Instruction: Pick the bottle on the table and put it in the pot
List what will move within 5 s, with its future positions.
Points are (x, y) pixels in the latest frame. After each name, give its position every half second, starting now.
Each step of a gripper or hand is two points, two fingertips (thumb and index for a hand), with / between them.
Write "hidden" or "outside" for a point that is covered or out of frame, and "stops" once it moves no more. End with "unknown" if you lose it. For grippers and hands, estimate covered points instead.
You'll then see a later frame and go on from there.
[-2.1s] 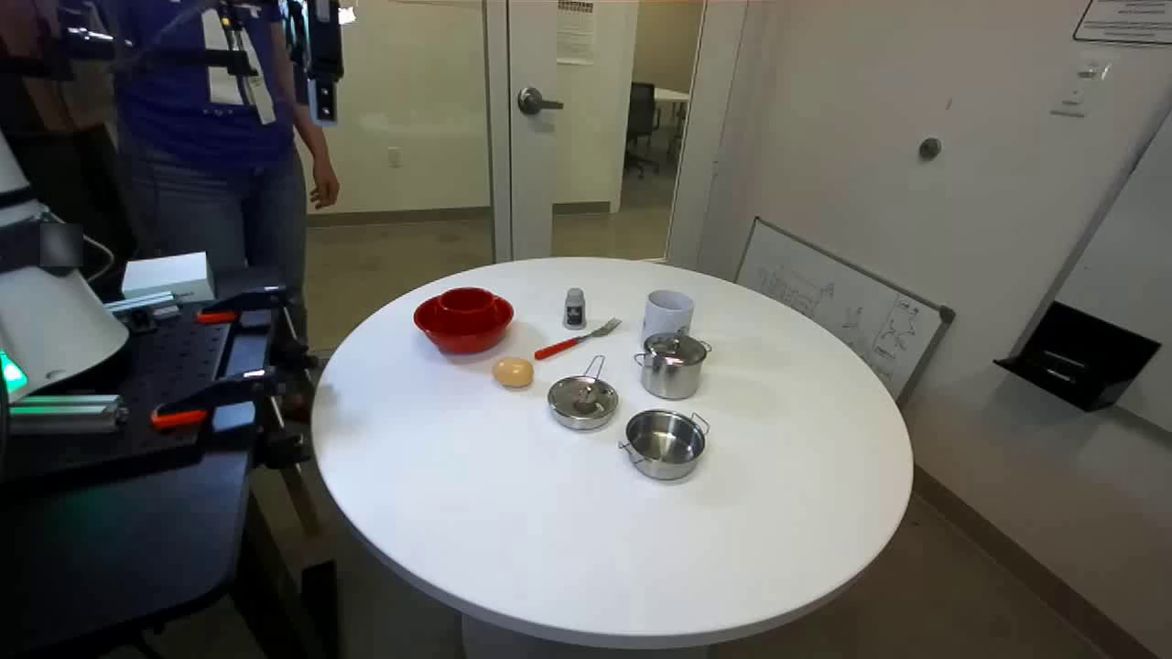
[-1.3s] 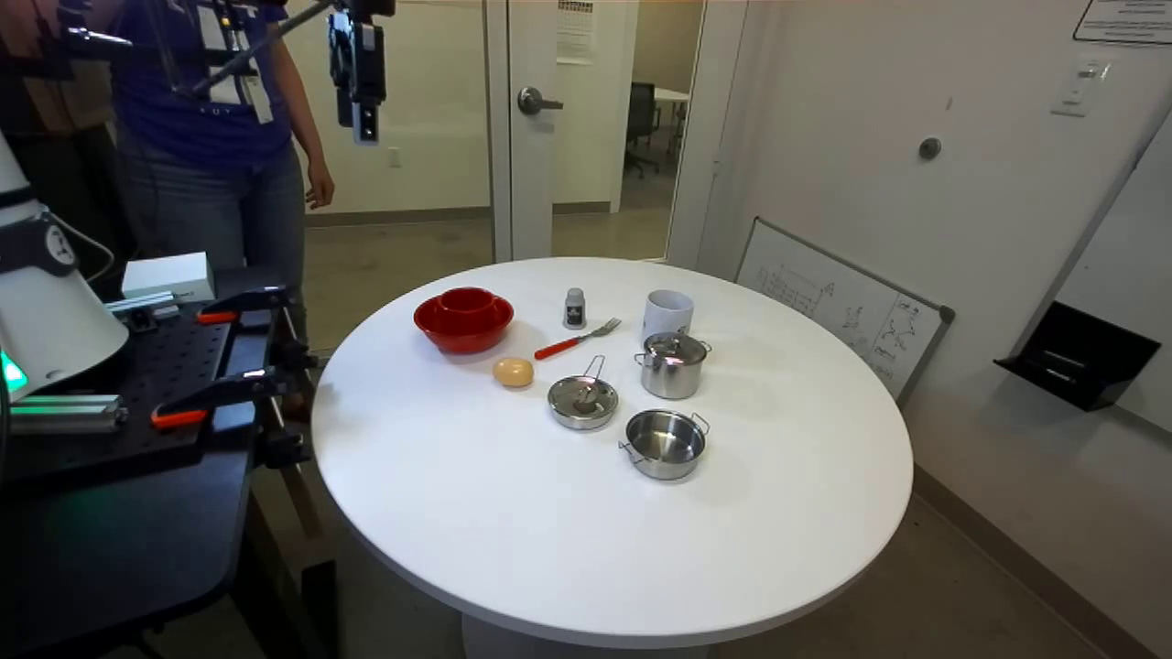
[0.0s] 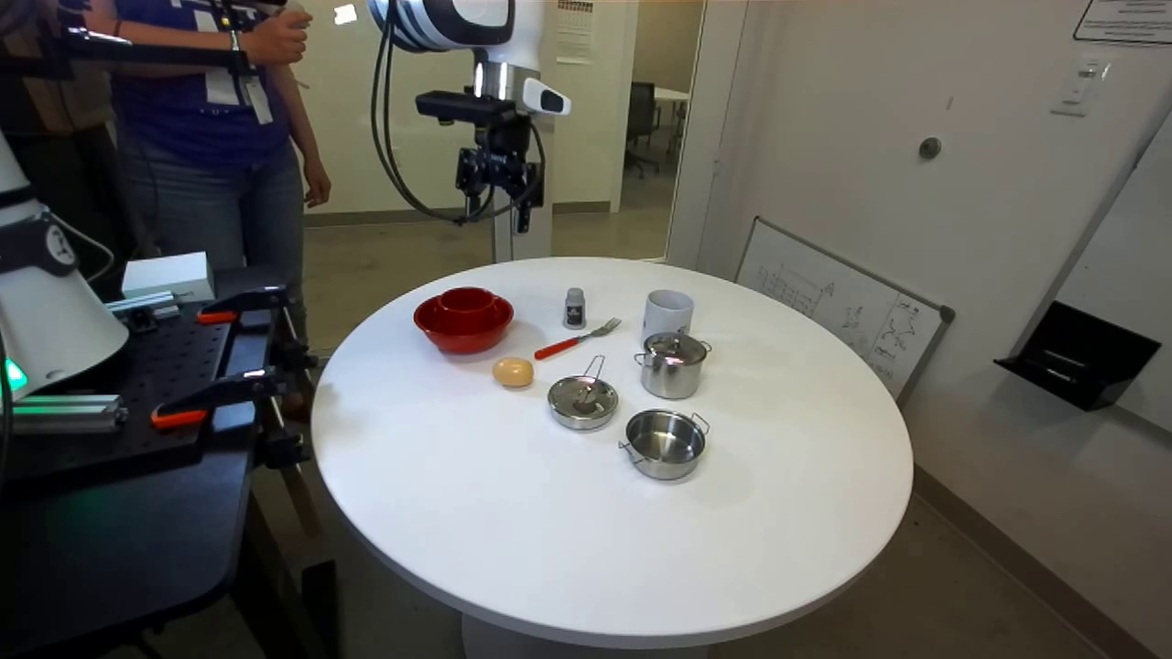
small gray shaker bottle: (575, 308) (575, 308) (575, 308) (575, 308) (575, 308) (575, 308) (575, 308) (575, 308) (578, 301) (574, 271) (577, 248)
hand on the left: (299, 15)/(310, 20) (260, 11)/(271, 17) (221, 7)/(232, 14) (197, 5)/(209, 13) (226, 12)/(239, 22) (241, 20)/(254, 31) (245, 33)/(258, 44) (245, 35)/(258, 46) outside outside outside
gripper: (520, 236)/(477, 224) (540, 244)/(497, 233) (540, 248)/(497, 236) (553, 263)/(509, 252) (576, 272)/(532, 262) (586, 287)/(542, 278) (591, 301)/(549, 290) (585, 311)/(563, 305) (587, 308)/(568, 304) (588, 274)/(568, 269) (587, 249)/(567, 245)

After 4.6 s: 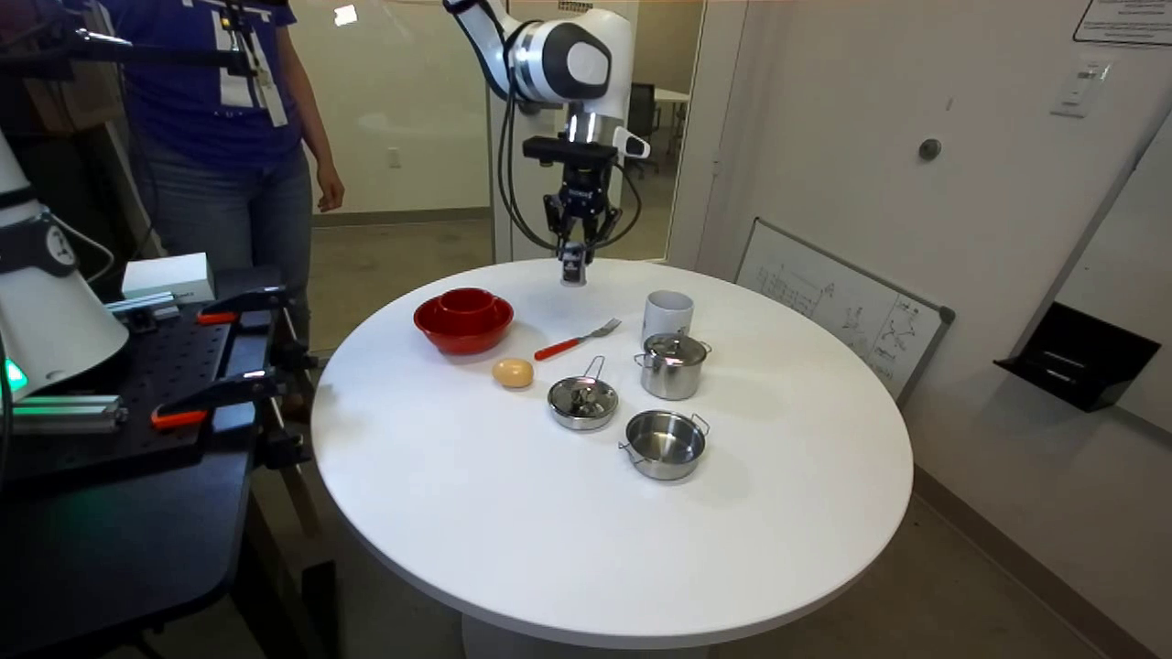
small gray shaker bottle: (573, 264) (578, 245) (580, 257) (583, 274) (623, 326) (650, 349) (667, 372) (668, 393) (665, 407) (663, 411) (667, 420)
hand on the left: outside outside outside (162, 0)/(178, 8) (168, 2)/(185, 11) (138, 5)/(153, 16) (133, 12)/(150, 26) (132, 22)/(150, 38) (133, 28)/(155, 50) (138, 34)/(163, 60) outside
gripper: (586, 267)/(566, 263) (590, 247)/(570, 243) (590, 247)/(572, 243) (589, 281)/(575, 273) (623, 336)/(617, 323) (649, 357)/(651, 345) (661, 382)/(671, 371) (659, 400)/(675, 390) (656, 415)/(675, 406) (652, 418)/(671, 409) (646, 422)/(679, 407)

